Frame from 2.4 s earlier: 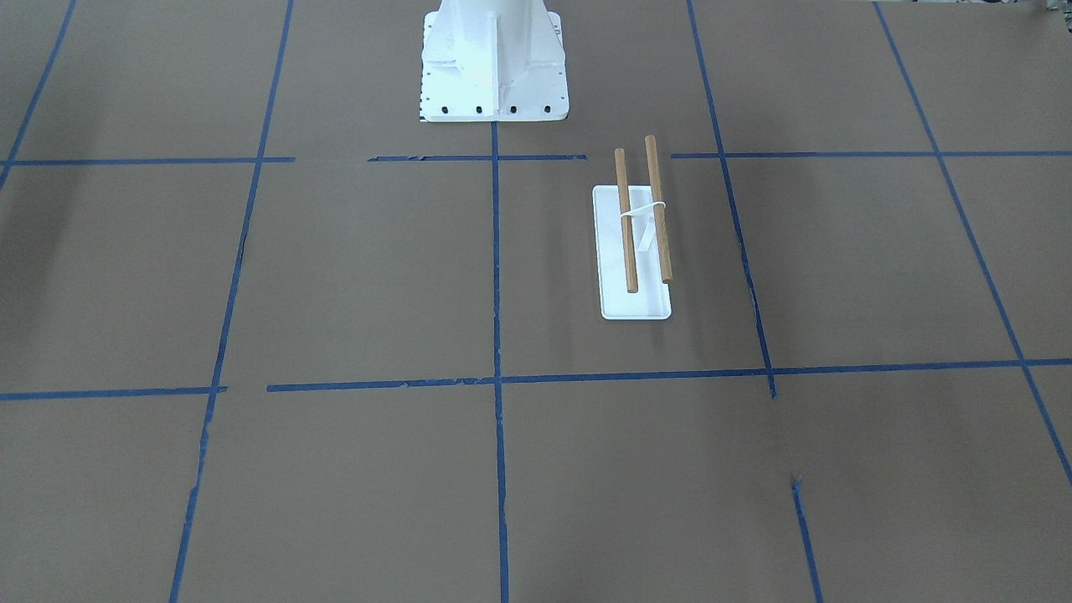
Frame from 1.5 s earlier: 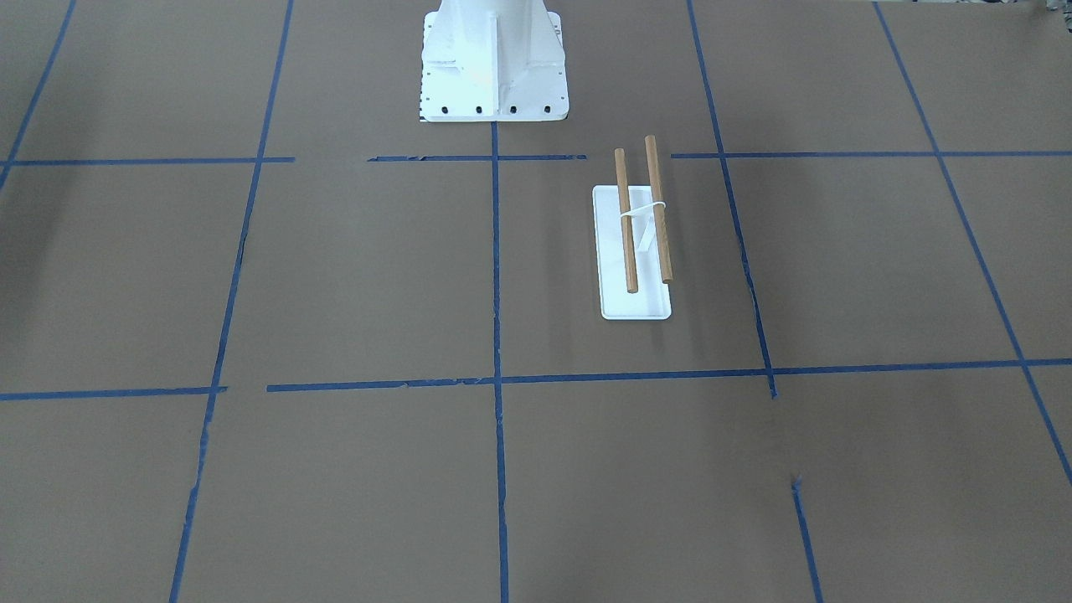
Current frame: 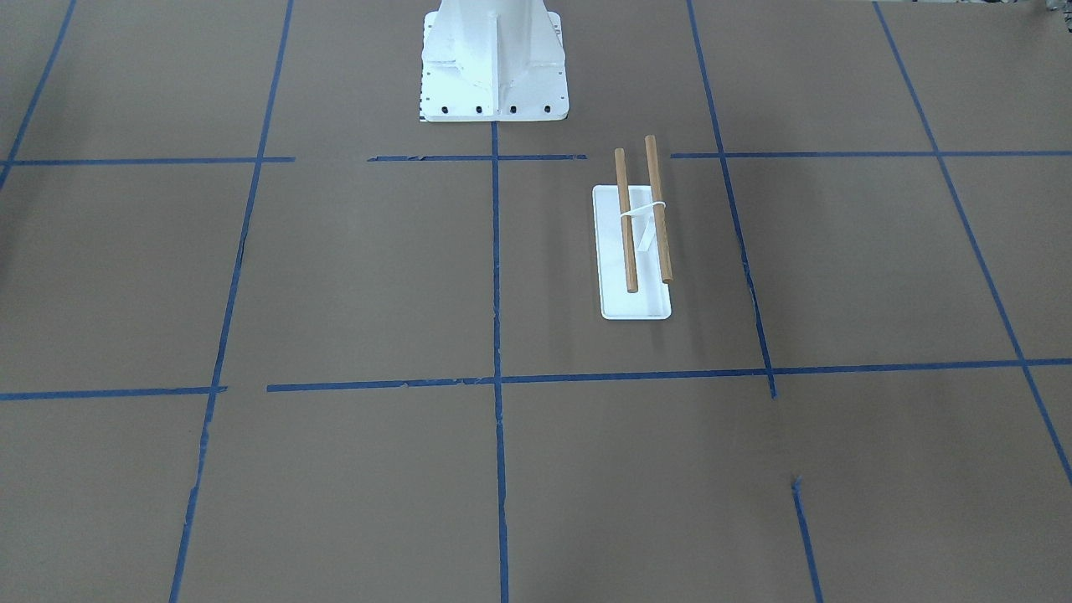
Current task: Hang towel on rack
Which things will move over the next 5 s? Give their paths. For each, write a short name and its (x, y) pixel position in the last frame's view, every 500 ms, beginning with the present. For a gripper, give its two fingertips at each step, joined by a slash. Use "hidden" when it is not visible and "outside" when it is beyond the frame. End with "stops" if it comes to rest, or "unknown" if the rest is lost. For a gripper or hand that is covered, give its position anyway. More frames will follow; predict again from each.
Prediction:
purple towel: hidden hidden hidden (197, 394) (343, 337) (486, 281) (508, 258) (523, 242) (525, 237) (528, 230) (532, 230)
robot's left gripper: outside outside outside outside/(1036, 262) (912, 276)/(852, 264) (727, 248)/(677, 259) (618, 241)/(577, 258) (582, 226)/(546, 241) (565, 230)/(547, 237) (563, 230)/(548, 236) (556, 230)/(555, 231)
robot's right gripper: outside outside outside (160, 364)/(155, 368) (358, 304)/(353, 308) (468, 238)/(465, 242) (503, 206)/(500, 210) (506, 202)/(503, 206) (509, 196)/(506, 200) stops

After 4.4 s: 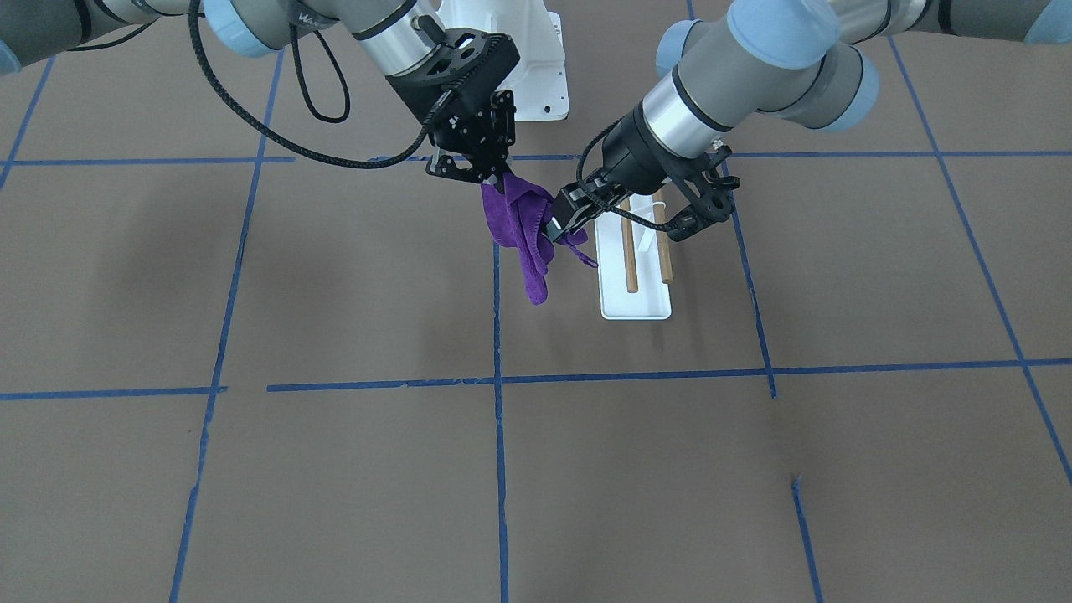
purple towel: (528, 230) (531, 230) (546, 233) (563, 237) (590, 235) (634, 225) (655, 221) (651, 225) stops
robot's left gripper: (564, 230)/(547, 236) (556, 231)/(555, 231) (556, 227)/(555, 227) (575, 209)/(574, 209) (631, 198)/(630, 199) (695, 212)/(694, 212) (738, 237)/(737, 238) (749, 237)/(728, 240) (804, 242)/(752, 238) (967, 261)/(899, 245) outside
robot's right gripper: (513, 189)/(510, 192) (512, 188)/(509, 192) (506, 177)/(484, 201) (422, 187)/(368, 233) (313, 231)/(249, 269) (229, 251)/(161, 291) (215, 253)/(147, 293) (209, 254)/(140, 294) (122, 259)/(45, 295) outside outside

